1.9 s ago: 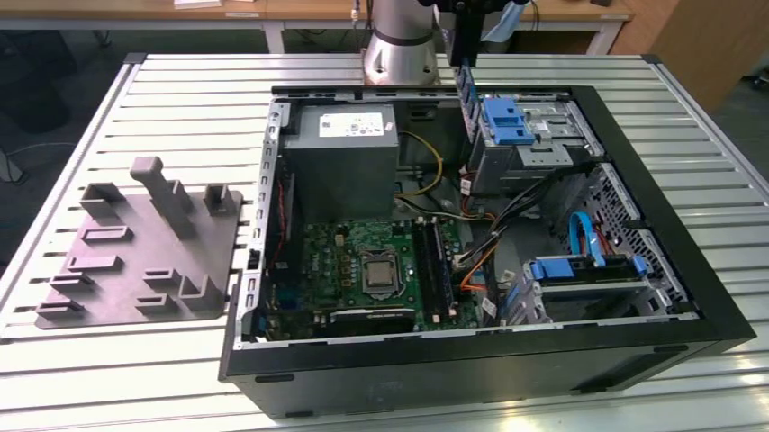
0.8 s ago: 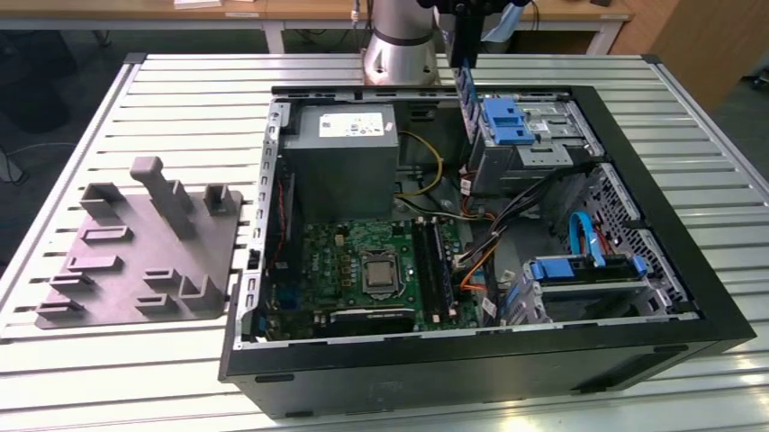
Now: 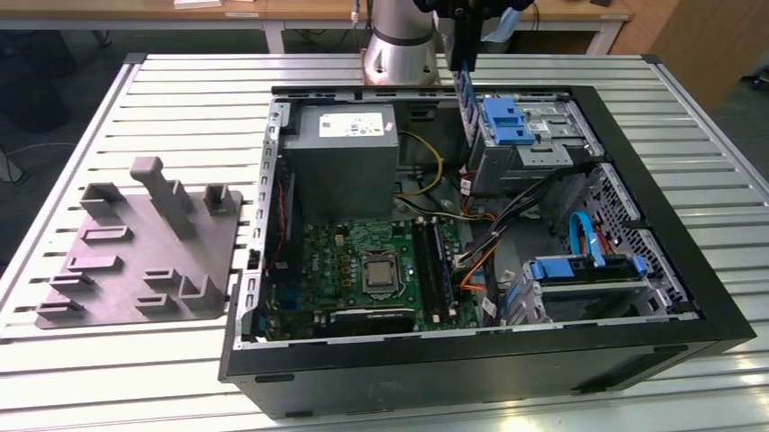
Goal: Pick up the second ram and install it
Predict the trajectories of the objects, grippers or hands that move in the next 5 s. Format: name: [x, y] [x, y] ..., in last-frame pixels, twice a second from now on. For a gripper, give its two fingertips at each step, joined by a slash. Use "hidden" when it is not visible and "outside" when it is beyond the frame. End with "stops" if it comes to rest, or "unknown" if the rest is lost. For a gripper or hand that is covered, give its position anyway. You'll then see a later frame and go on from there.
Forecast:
RAM stick: [467, 106] [465, 115] [462, 124] [459, 134] [457, 143] [455, 151] [453, 159] [451, 168] [449, 176] [448, 184] [446, 191]
gripper: [461, 70]/[456, 71] [459, 81]/[454, 82] [457, 92]/[452, 92] [455, 102]/[450, 102] [453, 112]/[448, 112] [451, 121]/[447, 121] [450, 129]/[445, 130] [448, 138]/[443, 138] [447, 146]/[442, 146] [445, 153]/[441, 154] [444, 161]/[439, 161]

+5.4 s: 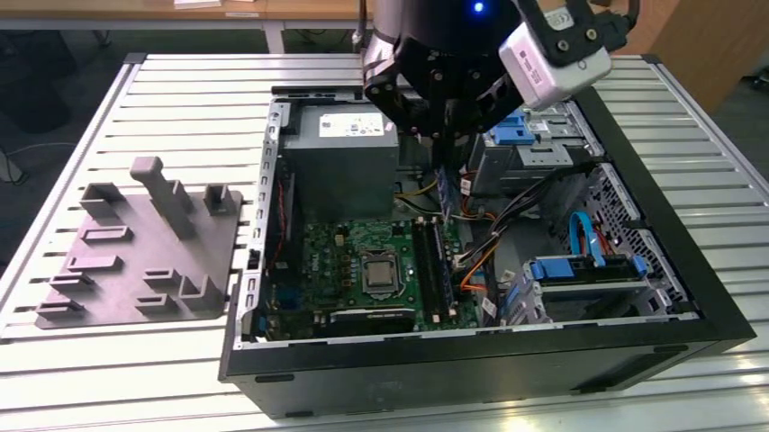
RAM stick: [445, 197] [443, 204] [441, 211] [440, 218] [438, 224] [438, 229] [437, 235] [436, 239] [435, 243] stops
gripper: [442, 166]/[438, 167] [441, 173]/[437, 173] [440, 180]/[436, 180] [439, 186]/[435, 186] [437, 192]/[434, 192] [437, 197]/[433, 197] [436, 202]/[432, 202] [435, 206]/[431, 207] [434, 211]/[430, 211] [433, 215]/[429, 216] [432, 219]/[429, 219]

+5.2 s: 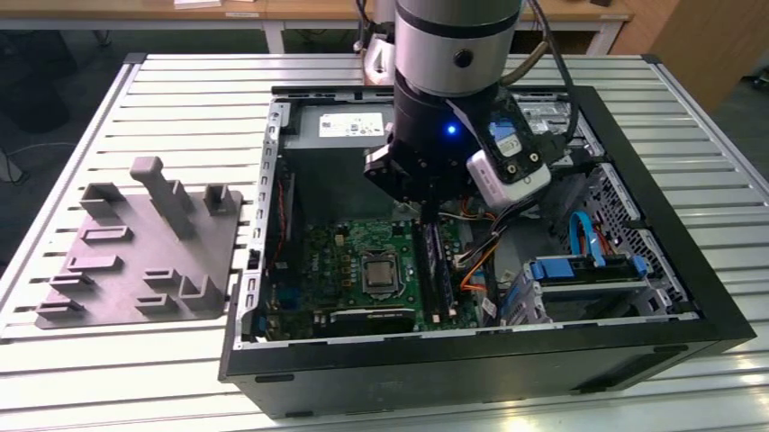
RAM stick: [434, 250] [433, 251] [433, 253] [433, 255] [432, 256] [431, 258] [431, 260] stops
gripper: [432, 221]/[429, 221] [432, 224]/[428, 224] [431, 227]/[428, 227] [430, 230]/[427, 230] [430, 234]/[426, 234] [429, 237]/[426, 237] [428, 241]/[425, 241] [428, 243]/[424, 244] [427, 246]/[424, 247] stops

